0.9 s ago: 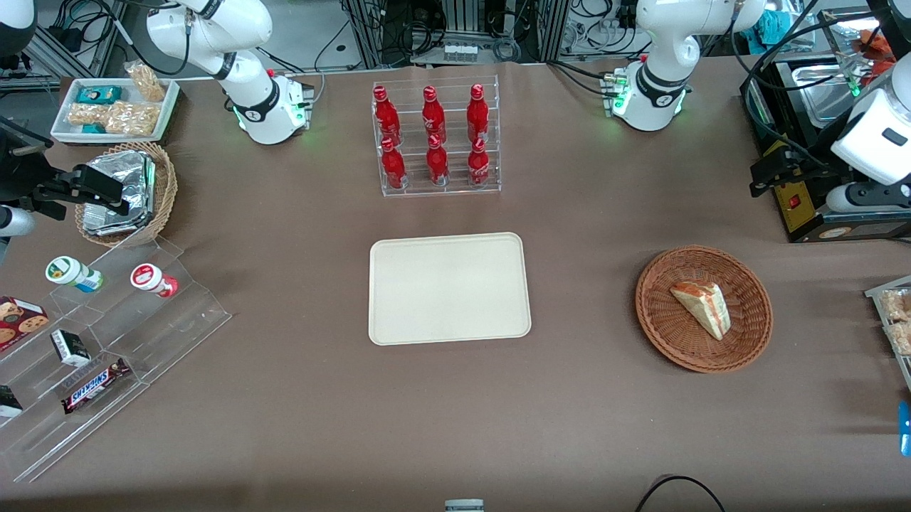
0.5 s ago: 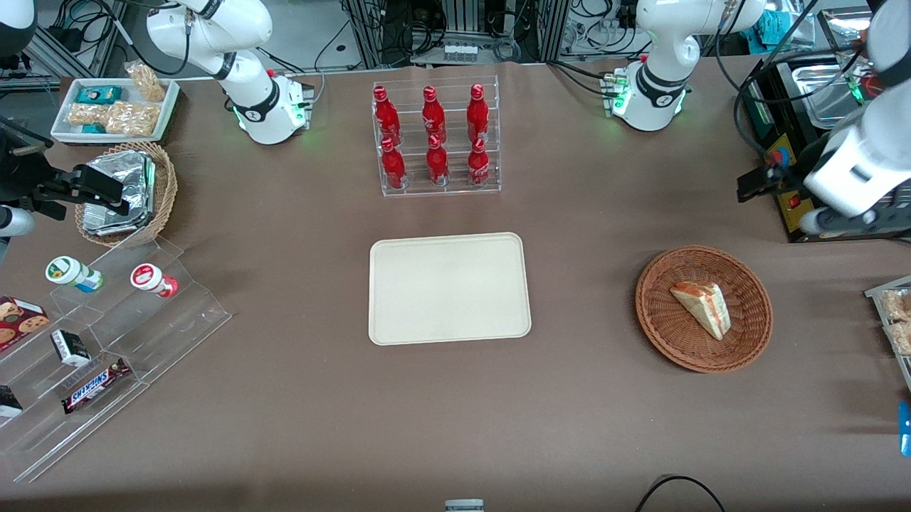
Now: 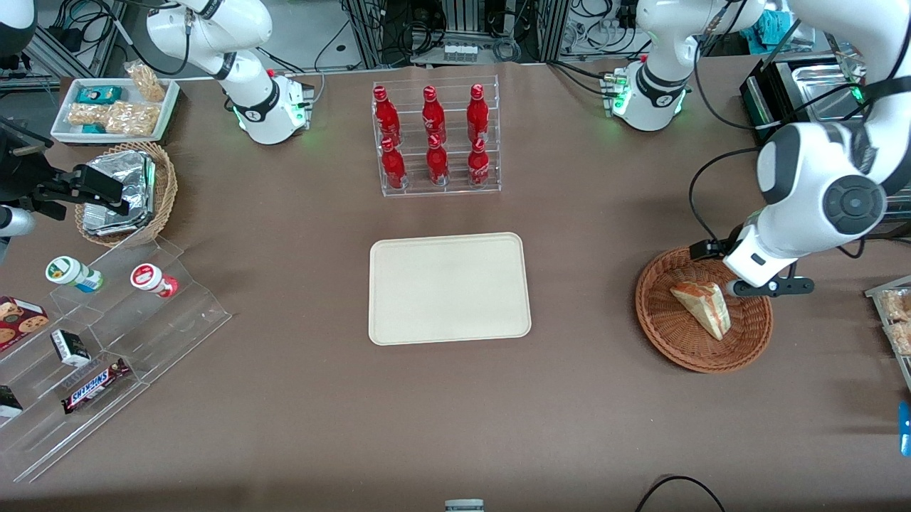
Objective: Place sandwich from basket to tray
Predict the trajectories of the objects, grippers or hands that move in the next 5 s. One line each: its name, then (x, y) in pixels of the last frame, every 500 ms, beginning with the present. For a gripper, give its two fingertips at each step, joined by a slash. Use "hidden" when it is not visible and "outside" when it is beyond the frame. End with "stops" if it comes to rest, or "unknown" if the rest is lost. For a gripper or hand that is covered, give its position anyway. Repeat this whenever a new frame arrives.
triangular sandwich: (703, 306) (703, 306) (703, 306) (703, 306) (659, 297) (580, 288) (472, 287) (453, 285) (444, 284) stops
right gripper: (695, 259)/(692, 247) (702, 286)/(695, 276) (705, 297)/(697, 286) (708, 307)/(700, 295) (661, 299)/(649, 283) (582, 288)/(566, 276) (481, 287)/(462, 287) (463, 287)/(443, 287) (458, 282)/(437, 282) (517, 260)/(500, 256) (619, 229)/(609, 218)

